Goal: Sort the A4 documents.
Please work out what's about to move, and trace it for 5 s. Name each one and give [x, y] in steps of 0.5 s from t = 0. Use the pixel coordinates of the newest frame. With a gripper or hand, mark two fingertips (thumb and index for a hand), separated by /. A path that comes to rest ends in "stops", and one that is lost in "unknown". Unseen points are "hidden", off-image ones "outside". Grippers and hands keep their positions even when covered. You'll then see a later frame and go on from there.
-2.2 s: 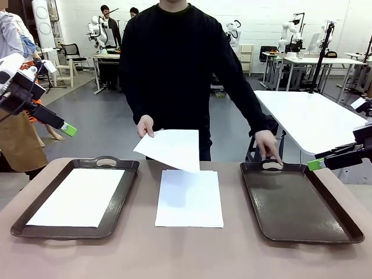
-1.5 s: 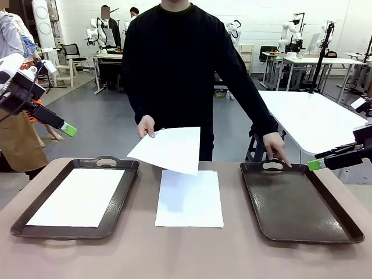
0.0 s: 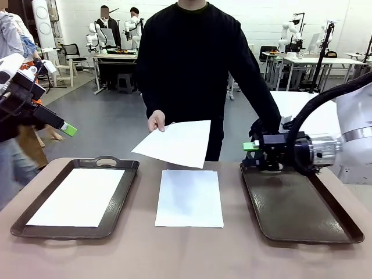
white paper sheet: [178, 144] [181, 142] [185, 141] [187, 141] [188, 141] [187, 141] [186, 141] [185, 146] [186, 149] [191, 151] [196, 152]
human hand on the left: [163, 131]/[156, 133] [165, 130]/[158, 133] [167, 130]/[160, 133] [169, 129]/[162, 133] [169, 130]/[162, 133] [168, 129]/[161, 133] [166, 130]/[160, 133] [162, 132]/[159, 137] [158, 136]/[158, 142] [157, 147]/[155, 151] [157, 158]/[152, 159]
robot's right gripper: [242, 164]/[242, 148] [222, 165]/[220, 146] [212, 160]/[211, 140] [210, 154]/[209, 132] [204, 150]/[203, 132] [201, 145]/[201, 136] [199, 142]/[199, 141] stops

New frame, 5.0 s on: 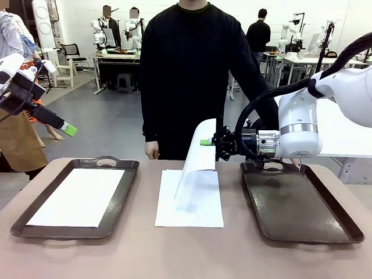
white paper sheet: [196, 152] [219, 154] [241, 156] [257, 162] [266, 175] [274, 189] [281, 192] [287, 193] [291, 194] [287, 195] [286, 197]
human hand on the right: [280, 160]/[299, 169] [280, 159]/[299, 168] [280, 159]/[299, 167] [280, 158]/[300, 166] [281, 157]/[300, 164] [281, 156]/[301, 163] [282, 155]/[303, 162] [283, 155]/[305, 162] stops
robot's right gripper: [200, 144]/[200, 144] [200, 144]/[200, 144] [223, 145]/[223, 145] [269, 151]/[269, 150] [270, 162]/[270, 161] [284, 180]/[284, 179] [293, 187]/[293, 187] [300, 191]/[300, 191] [301, 189]/[301, 189] [301, 190]/[297, 188] [312, 191]/[300, 185]

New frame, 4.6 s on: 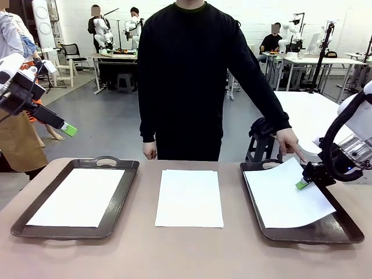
human hand on the left: [155, 157]/[151, 159] [155, 157]/[151, 159] [156, 157]/[152, 159] [156, 157]/[152, 159] [155, 157]/[151, 159] [155, 156]/[151, 159] [156, 157]/[152, 159] [158, 158]/[153, 160] [166, 161]/[157, 167] [177, 173]/[159, 176] [177, 176]/[160, 177]
human hand on the right: [284, 155]/[306, 162] [286, 154]/[307, 162] [288, 153]/[310, 161] [239, 145]/[247, 148] [224, 148]/[228, 149] [220, 153]/[224, 155] [220, 154]/[223, 155] [219, 154]/[223, 156] [218, 156]/[224, 159] [212, 165]/[219, 171] [210, 166]/[219, 174]
robot's right gripper: [302, 191]/[296, 188] [317, 191]/[303, 184] [332, 186]/[312, 180] [332, 186]/[312, 180] [332, 186]/[312, 180] [332, 186]/[312, 180] [342, 138]/[326, 139] [344, 99]/[349, 102] [339, 114]/[356, 116] [338, 120]/[353, 124] [336, 122]/[350, 127]

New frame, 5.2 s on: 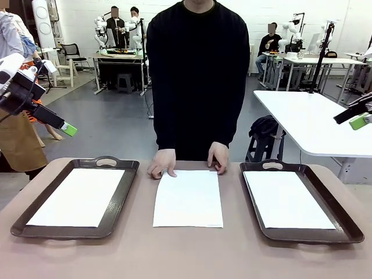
white paper sheet: [187, 198] [178, 186] [184, 152] [187, 143] [188, 140] [188, 138] [189, 137] [189, 136] [191, 135] stops
human hand on the left: [176, 176]/[160, 177] [166, 164]/[157, 165] [168, 142]/[160, 144] [171, 133]/[163, 136] [174, 131]/[165, 134] [171, 131]/[161, 134] [143, 139]/[132, 146] [116, 147]/[103, 157] [101, 150]/[87, 161] [106, 146]/[91, 158] [109, 148]/[93, 159]
human hand on the right: [209, 166]/[219, 174] [208, 162]/[216, 169] [203, 143]/[209, 145] [207, 134]/[213, 136] [208, 133]/[216, 136] [210, 132]/[217, 135] [209, 131]/[217, 134] [208, 131]/[216, 133] [210, 130]/[218, 132] [214, 128]/[222, 130] [213, 128]/[221, 130]
robot's left gripper: [74, 133]/[65, 127] [74, 133]/[65, 127] [74, 133]/[65, 127] [74, 133]/[65, 127] [74, 133]/[65, 127] [74, 133]/[65, 127] [74, 133]/[65, 127] [74, 133]/[65, 127] [74, 133]/[65, 127] [78, 135]/[69, 129] [117, 129]/[109, 133]

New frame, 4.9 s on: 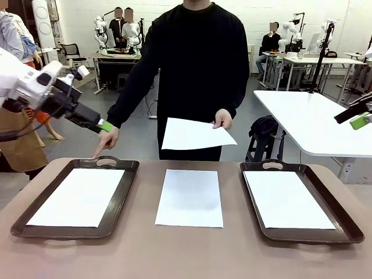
human hand on the right: [213, 128]/[221, 130] [212, 127]/[220, 130] [212, 127]/[221, 129] [212, 126]/[220, 129] [211, 126]/[219, 129] [210, 126]/[218, 129] [210, 126]/[218, 129] [210, 126]/[219, 128] [212, 129]/[220, 131] [216, 138]/[222, 140] [220, 147]/[224, 148]
robot's left gripper: [110, 130]/[101, 131] [135, 130]/[126, 143] [153, 124]/[146, 141] [166, 130]/[160, 147] [176, 127]/[171, 147] [175, 126]/[172, 143] [177, 129]/[176, 140] [185, 132]/[185, 135] stops

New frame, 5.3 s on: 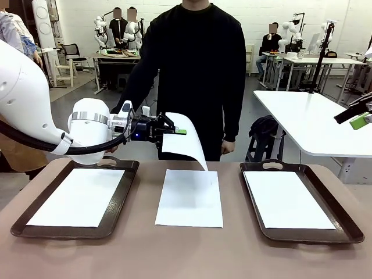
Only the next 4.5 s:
white paper sheet: [184, 137] [176, 137] [168, 137] [160, 137] [145, 154] [130, 170] [118, 185] [101, 186] [93, 188] [90, 192]
robot's left gripper: [186, 134]/[186, 134] [186, 134]/[186, 134] [186, 135]/[186, 135] [160, 131]/[160, 131] [131, 149]/[131, 150] [127, 162]/[127, 162] [116, 175]/[116, 175] [94, 176]/[94, 177] [88, 180]/[87, 180] [82, 185]/[82, 185]

